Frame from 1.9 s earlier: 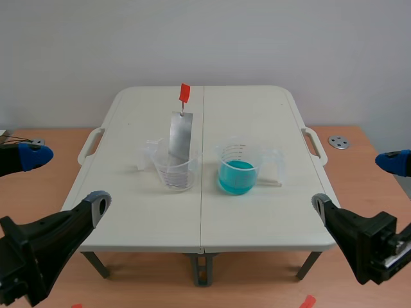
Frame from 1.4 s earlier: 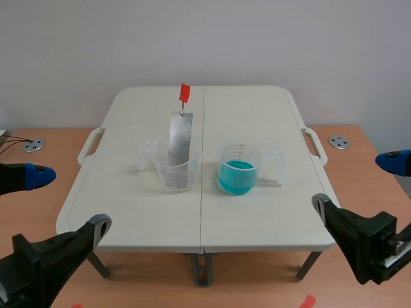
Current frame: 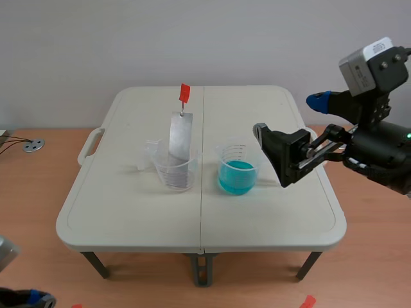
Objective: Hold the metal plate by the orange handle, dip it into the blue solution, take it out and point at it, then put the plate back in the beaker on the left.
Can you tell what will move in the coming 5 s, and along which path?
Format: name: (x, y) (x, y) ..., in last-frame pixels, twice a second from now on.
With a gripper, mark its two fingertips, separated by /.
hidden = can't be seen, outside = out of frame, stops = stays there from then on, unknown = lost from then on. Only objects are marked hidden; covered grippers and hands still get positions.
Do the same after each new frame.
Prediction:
metal plate with orange handle: (180, 145) (180, 145) (180, 145) (180, 145) (180, 145) (180, 145) (179, 145) (177, 144) (173, 137) (169, 126) (168, 112)
robot's left gripper: (53, 304)/(53, 304) outside outside outside stops
robot's right gripper: (264, 127)/(313, 103) (232, 116)/(275, 101) (198, 108)/(239, 94) (183, 111)/(221, 99) (159, 95)/(199, 86) (152, 97)/(191, 86) (161, 98)/(186, 91) (168, 96)/(180, 92) (173, 91)/(174, 90) (159, 89)/(160, 89) (160, 66)/(161, 65)

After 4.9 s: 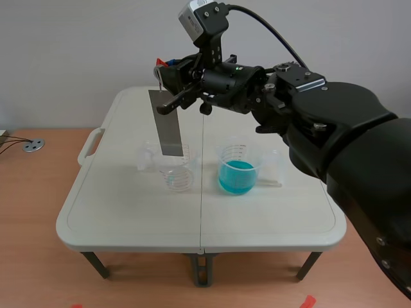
metal plate with orange handle: (166, 117) (176, 95) (197, 78) (231, 69) (250, 78) (252, 80) (254, 81) stops
robot's left gripper: outside outside (26, 275)/(26, 275) (67, 184)/(67, 184) (150, 161)/(150, 161) (197, 162)/(197, 162) (200, 146)/(200, 146) (201, 138)/(201, 138) (203, 133)/(203, 133) (160, 137)/(160, 137) (33, 201)/(33, 201)
robot's right gripper: (161, 70)/(163, 70) (176, 46)/(178, 46) (198, 4)/(199, 3) outside (269, 5)/(270, 4) (269, 8)/(271, 7) (270, 11)/(271, 10) stops

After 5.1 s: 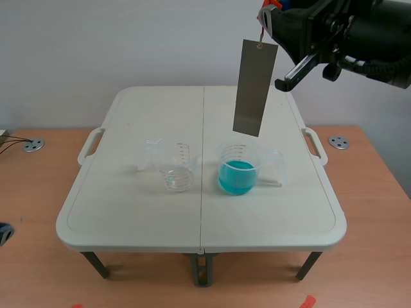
metal plate with orange handle: (255, 83) (257, 89) (254, 103) (246, 120) (239, 137) (242, 147) stops
robot's left gripper: (13, 230)/(13, 230) outside outside outside outside outside stops
robot's right gripper: (270, 14)/(271, 13) (273, 23)/(274, 22) (278, 35)/(279, 35) (258, 73)/(260, 72) (250, 95)/(251, 94) (253, 107)/(253, 107) stops

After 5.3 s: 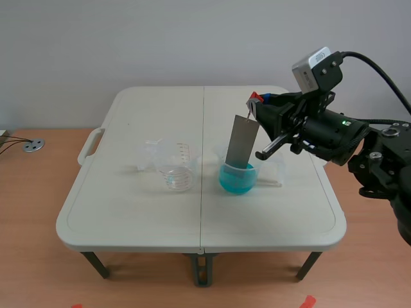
metal plate with orange handle: (241, 142) (246, 130) (249, 111) (250, 94) (253, 89) stops
robot's left gripper: outside outside outside (18, 225)/(18, 225) (88, 157)/(88, 157) (154, 143)/(154, 143) (185, 139)/(185, 139) (207, 133)/(207, 133) (220, 136)/(220, 136) (220, 136)/(220, 136) (210, 132)/(210, 132)
robot's right gripper: (256, 101)/(257, 101) (257, 81)/(258, 81) (263, 58)/(264, 57) (265, 35)/(266, 35) (272, 28)/(273, 27) stops

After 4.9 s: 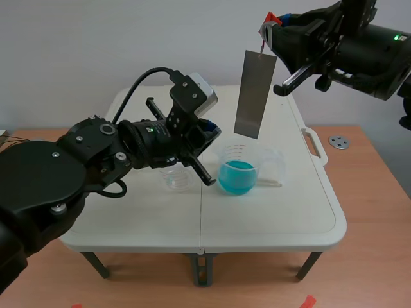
metal plate with orange handle: (255, 89) (255, 89) (245, 82) (217, 67) (187, 69) (172, 86) (169, 93) (169, 108) (164, 132) (168, 148) (168, 150)
robot's left gripper: (217, 134)/(217, 134) (135, 131)/(135, 131) (28, 200)/(28, 200) outside outside outside outside outside outside outside outside
robot's right gripper: (271, 28)/(272, 27) (271, 28)/(272, 27) (253, 24)/(255, 23) outside (179, 3)/(180, 2) (164, 30)/(165, 30) (164, 33)/(165, 32) (161, 56)/(162, 55) (159, 85)/(160, 84) (163, 102)/(163, 101) (164, 112)/(171, 107)

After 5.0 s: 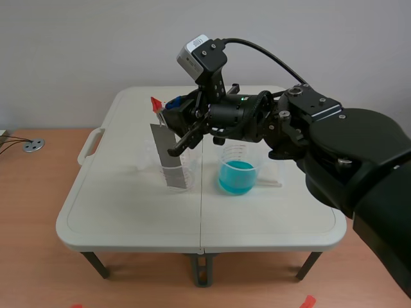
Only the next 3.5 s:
metal plate with orange handle: (168, 150) (181, 146) stops
robot's left gripper: outside outside outside outside (39, 222)/(95, 253) (59, 151)/(115, 184) (61, 138)/(117, 170) (62, 147)/(117, 179)
robot's right gripper: (164, 112)/(171, 107) (159, 116)/(176, 104) (171, 103)/(215, 82) (202, 127)/(245, 105) (247, 117)/(300, 91) (276, 151)/(334, 124) (275, 179)/(337, 150) (275, 182)/(337, 154)

